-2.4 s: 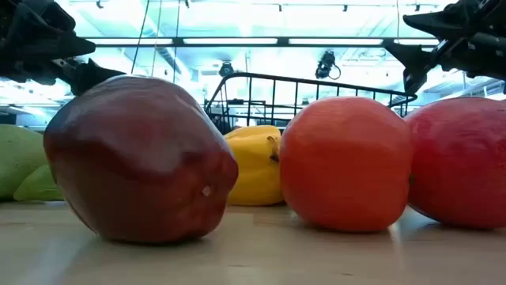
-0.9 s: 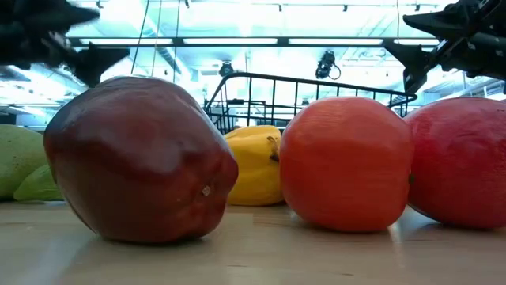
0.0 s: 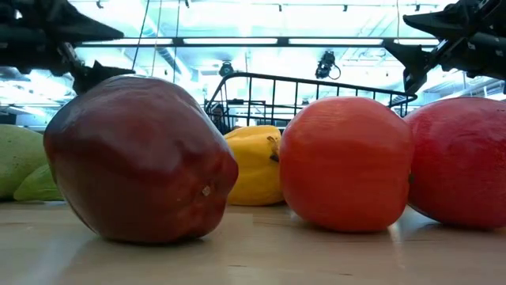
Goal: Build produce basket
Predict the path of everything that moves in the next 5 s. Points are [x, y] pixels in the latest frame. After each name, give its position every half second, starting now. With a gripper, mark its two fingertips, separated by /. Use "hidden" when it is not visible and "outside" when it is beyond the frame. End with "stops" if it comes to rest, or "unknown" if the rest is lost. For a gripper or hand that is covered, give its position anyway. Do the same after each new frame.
robot's left gripper: [136, 72]/[125, 36] [85, 90]/[68, 39] outside outside outside outside outside outside outside outside outside

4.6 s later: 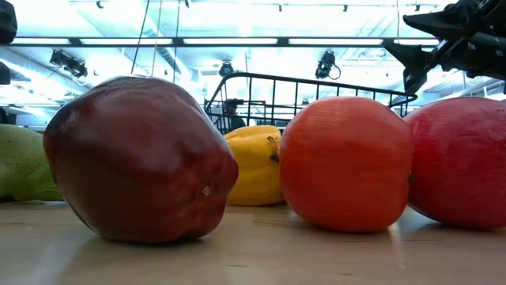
robot's left gripper: outside outside outside outside outside outside outside outside outside outside [26, 131]/outside

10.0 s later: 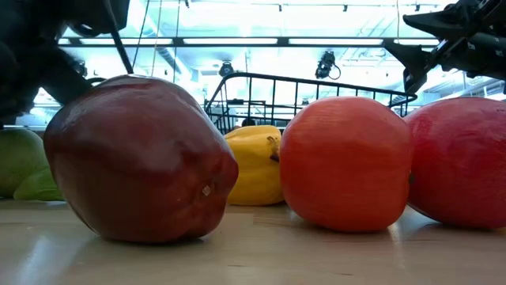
bright red tomato: hidden hidden hidden hidden hidden hidden hidden [2, 84] [81, 55] [166, 60] [191, 49]
robot's left gripper: outside outside outside outside outside outside outside outside [113, 34]/[113, 34] [178, 31]/[178, 31] [200, 19]/[200, 19]

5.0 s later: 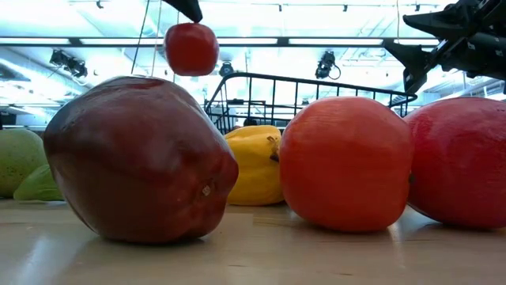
bright red tomato: [191, 49] [196, 14] [205, 1] [222, 9] [244, 21] [262, 56] [281, 91] [277, 140] hidden hidden hidden
robot's left gripper: [200, 19]/[200, 19] outside outside outside [241, 7]/[241, 7] [266, 33]/[266, 33] [281, 70]/[281, 70] [280, 116]/[280, 116] [263, 133]/[263, 133] [259, 134]/[258, 134] [246, 130]/[244, 130]

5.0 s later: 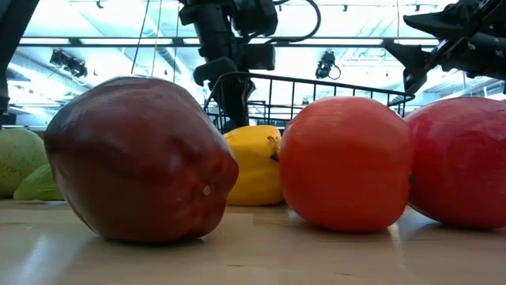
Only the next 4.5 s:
green ridged starfruit: [63, 179] [63, 179] [63, 179] [63, 179] [63, 179] [66, 179] [73, 178] [67, 179] [46, 131] [72, 99]
robot's left gripper: [246, 130]/[244, 130] [243, 100]/[239, 97] [198, 53]/[194, 46] [139, 59]/[132, 51] [91, 126]/[80, 117] [117, 147]/[110, 135] [102, 191]/[96, 195] [96, 196]/[91, 199] [79, 135]/[69, 137] [85, 99]/[77, 105]

